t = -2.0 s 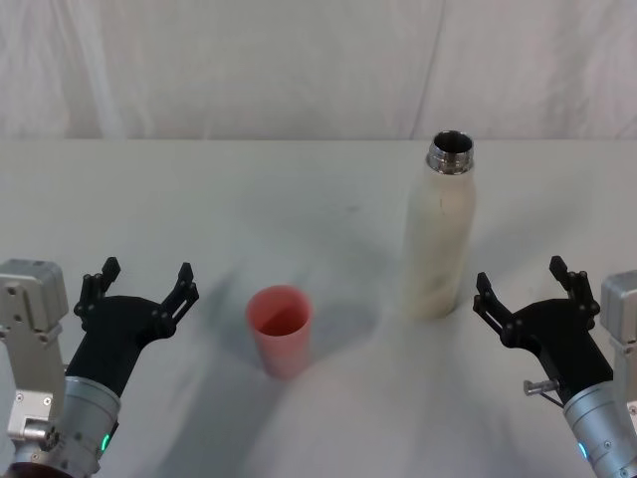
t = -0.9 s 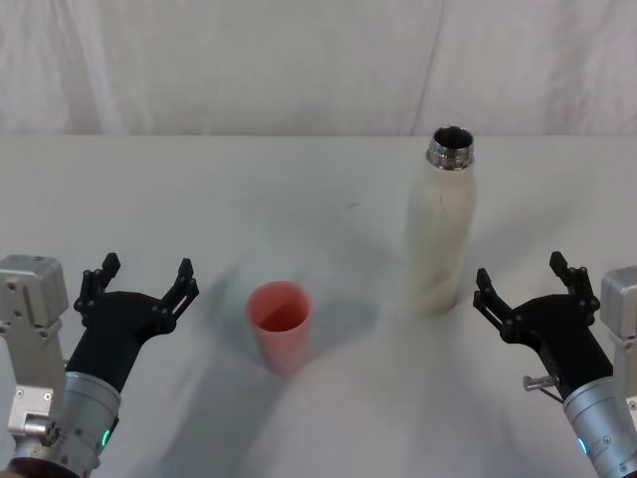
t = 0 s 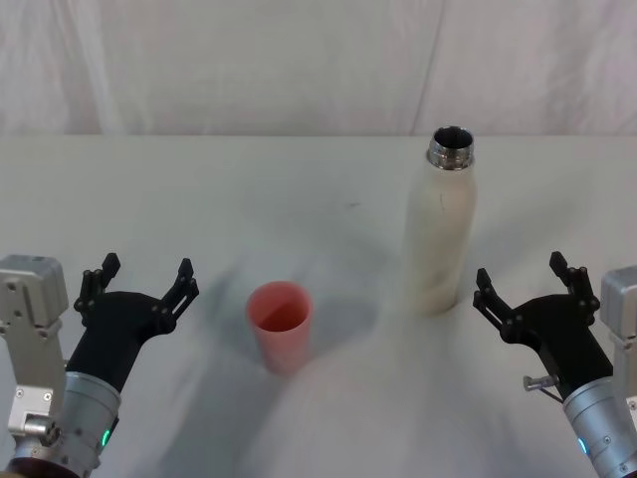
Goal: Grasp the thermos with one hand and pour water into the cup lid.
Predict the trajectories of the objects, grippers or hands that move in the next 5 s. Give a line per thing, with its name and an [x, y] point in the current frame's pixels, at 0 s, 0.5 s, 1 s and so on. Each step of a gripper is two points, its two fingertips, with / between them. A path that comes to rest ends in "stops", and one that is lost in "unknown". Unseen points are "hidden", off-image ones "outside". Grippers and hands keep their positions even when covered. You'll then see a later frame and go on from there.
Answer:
cream thermos bottle: [439, 228] [439, 228] [439, 228] [439, 228] [439, 228] [439, 227] [437, 224] [435, 222] [437, 219] [443, 205] [447, 195]
robot's right gripper: [480, 268]/[550, 254] [480, 268]/[550, 254] [464, 261]/[532, 246] [423, 258]/[487, 240] [412, 246]/[476, 228] [407, 235]/[469, 219] [401, 228]/[463, 213] [395, 222]/[456, 208] [396, 220]/[453, 207] [401, 195]/[461, 183] [403, 191]/[464, 178]

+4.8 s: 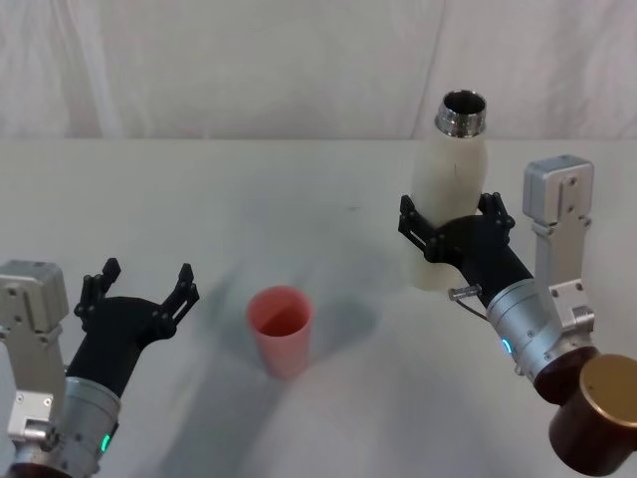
cream thermos bottle: [448, 194] [447, 195] [447, 194] [447, 193] [447, 192] [447, 192] [447, 193] [432, 195] [418, 197] [412, 214] [405, 230]
robot's right gripper: [403, 190]/[464, 177] [403, 192]/[463, 179] [403, 192]/[463, 179] [403, 192]/[463, 179] [403, 192]/[463, 179] [403, 192]/[463, 180] [403, 192]/[463, 180] [383, 195]/[445, 166] [377, 216]/[432, 169] [377, 244]/[416, 188] [372, 258]/[398, 201]

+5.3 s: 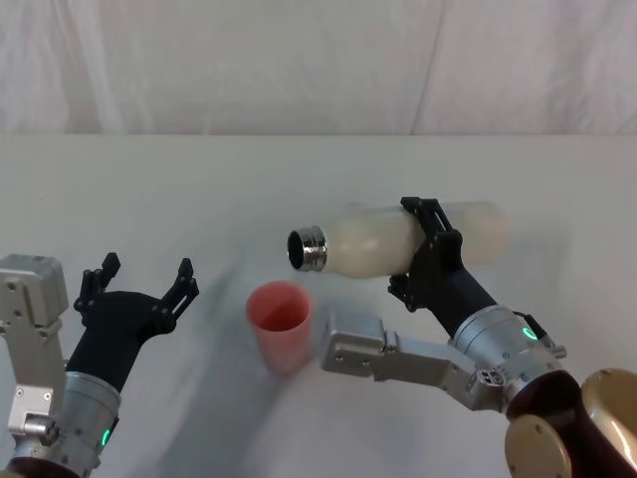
cream thermos bottle: [401, 240] [397, 246] [394, 251] [396, 245] [395, 239] [396, 232] [396, 229] stops
robot's right gripper: [374, 265]/[394, 208] [371, 272]/[385, 215] [370, 276]/[380, 220] [373, 268]/[380, 213] [374, 263]/[380, 207] [375, 257]/[380, 201] [375, 254]/[380, 197] [374, 254]/[378, 197] [374, 255]/[378, 199] [370, 251]/[381, 193] [367, 247]/[388, 187]

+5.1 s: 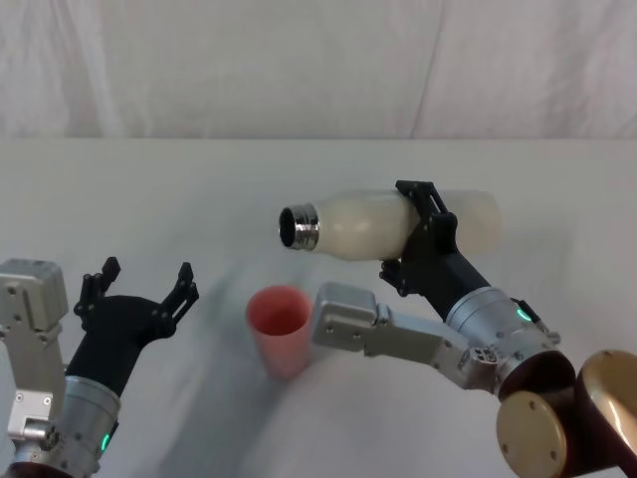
cream thermos bottle: [394, 225] [388, 219] [390, 208] [405, 200] [418, 201] [429, 203] [436, 205] [423, 208] [410, 212] [406, 210] [402, 207]
robot's right gripper: [366, 246]/[390, 186] [354, 241]/[390, 183] [352, 230]/[401, 177] [369, 221]/[427, 177] [383, 209]/[444, 174] [391, 207]/[453, 183] [394, 210]/[453, 192] [386, 219]/[443, 200] [369, 209]/[424, 192] [361, 198]/[416, 183] [361, 203]/[415, 187]

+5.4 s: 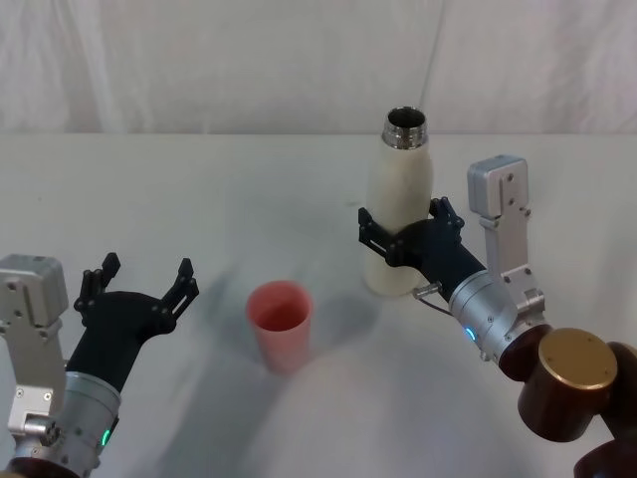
robot's right gripper: [359, 208]/[414, 191] [360, 212]/[414, 194] [361, 212]/[417, 194] [365, 213]/[422, 196] [372, 222]/[430, 203] [393, 229]/[453, 211] [427, 245]/[490, 227] [445, 268]/[510, 250] [450, 285]/[514, 269] [440, 283]/[504, 267] [441, 275]/[506, 257]

